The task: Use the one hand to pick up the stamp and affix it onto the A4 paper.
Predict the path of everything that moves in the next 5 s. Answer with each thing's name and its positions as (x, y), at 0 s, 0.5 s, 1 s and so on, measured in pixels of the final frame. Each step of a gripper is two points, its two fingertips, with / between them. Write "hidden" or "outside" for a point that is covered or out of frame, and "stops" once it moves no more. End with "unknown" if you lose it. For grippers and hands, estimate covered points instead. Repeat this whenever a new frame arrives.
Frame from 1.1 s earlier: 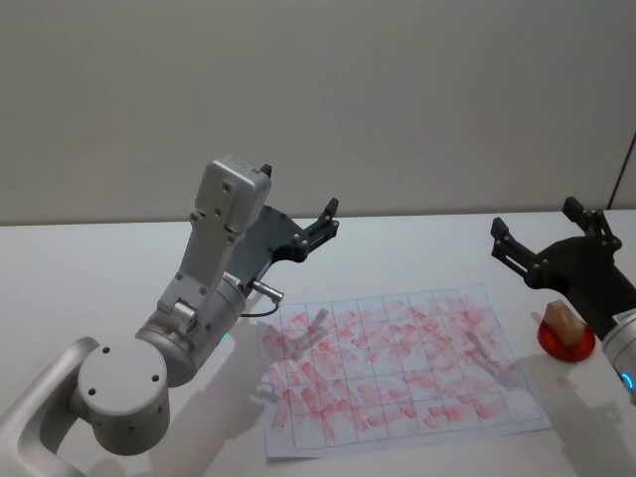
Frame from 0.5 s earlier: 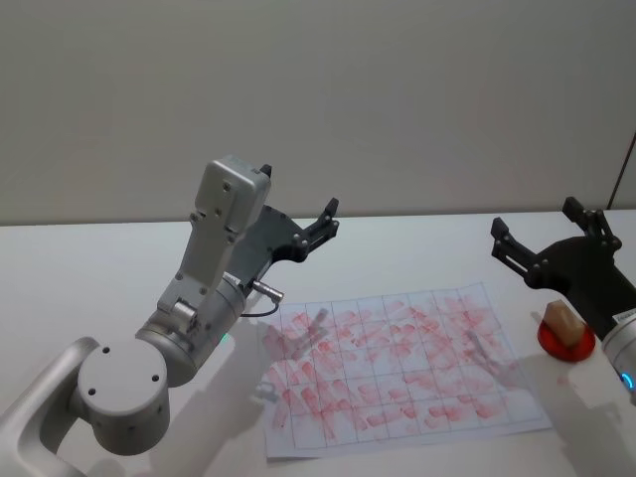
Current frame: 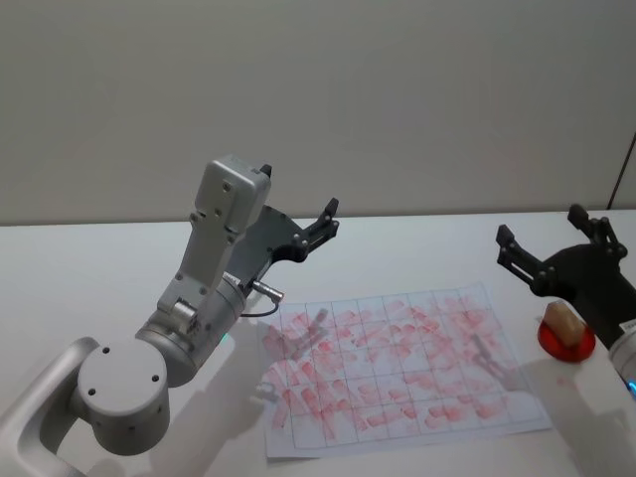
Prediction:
wooden stamp: (563, 324) (563, 324) (563, 324) (563, 324) (563, 324) (562, 323) (555, 324) (549, 321) (527, 301) (484, 283) (443, 304)
robot's right gripper: (500, 234)/(567, 213) (541, 283)/(609, 268) (572, 317)/outside (554, 321)/(614, 307) (527, 322)/(582, 307) (520, 321)/(564, 308) (530, 317)/(548, 312) (533, 316)/(545, 313) (515, 295)/(527, 290) (467, 276)/(477, 269) (417, 300)/(425, 291)

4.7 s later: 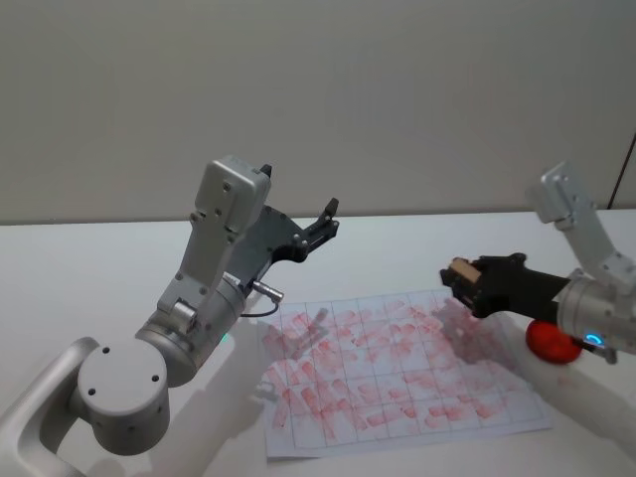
wooden stamp: (464, 280) (428, 320) (424, 342) (429, 323) (444, 298) (486, 277) (542, 291) (561, 313) (559, 314) (555, 315) (552, 317)
robot's right gripper: (444, 278)/(453, 270) (409, 318)/(416, 309) (406, 345)/(413, 336) (408, 339)/(415, 329) (421, 291)/(429, 281) (464, 268)/(474, 259) (521, 279)/(533, 273) (545, 306)/(558, 302) (540, 305)/(552, 300) (535, 304)/(550, 298) (520, 309)/(561, 292)

